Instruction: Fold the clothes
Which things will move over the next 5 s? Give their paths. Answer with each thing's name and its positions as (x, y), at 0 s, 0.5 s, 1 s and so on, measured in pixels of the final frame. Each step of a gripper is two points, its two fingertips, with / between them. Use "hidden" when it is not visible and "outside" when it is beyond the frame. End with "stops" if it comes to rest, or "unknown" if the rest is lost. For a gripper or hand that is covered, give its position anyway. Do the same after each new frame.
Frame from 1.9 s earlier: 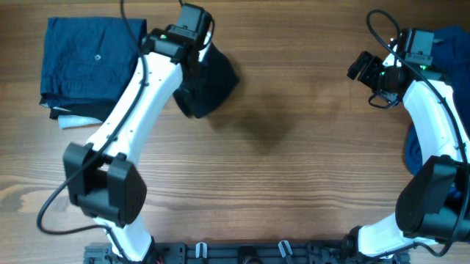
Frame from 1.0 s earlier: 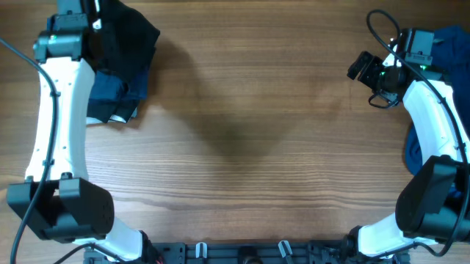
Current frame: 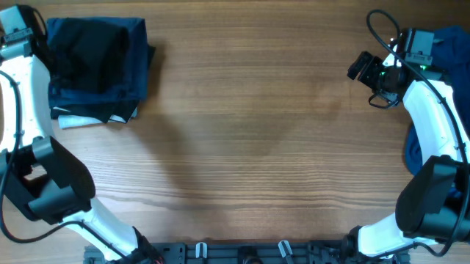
folded black garment: (90, 56) (89, 57) (90, 57) (101, 59) (95, 60) stops
robot's left gripper: (55, 75)/(56, 74) (37, 63)/(60, 49) (106, 70)/(106, 70) (138, 81)/(138, 81) (109, 31)/(110, 30) (153, 19)/(185, 10) (160, 27)/(193, 18) stops
robot's right gripper: (351, 69)/(380, 87) (351, 69)/(380, 87) (351, 69)/(380, 87) (351, 69)/(380, 87) (351, 69)/(380, 87) (351, 69)/(380, 87) (351, 69)/(380, 87) (357, 59)/(387, 78) (378, 51)/(424, 62) (381, 131)/(423, 132) (367, 125)/(405, 128)

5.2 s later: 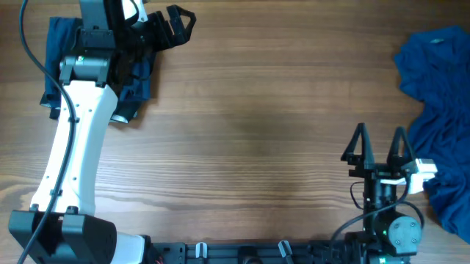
robot's left gripper: (160, 27)/(192, 18) (160, 27)/(192, 18) (160, 27)/(192, 18) (160, 27)/(192, 18) (160, 27)/(192, 18) (144, 31)/(181, 24) (126, 114)/(165, 111) (134, 135)/(169, 135) (134, 141)/(167, 140) (130, 138)/(170, 143) (130, 138)/(170, 143)
robot's right gripper: (362, 125)/(399, 127) (337, 131)/(377, 129) (333, 136)/(374, 132) stops

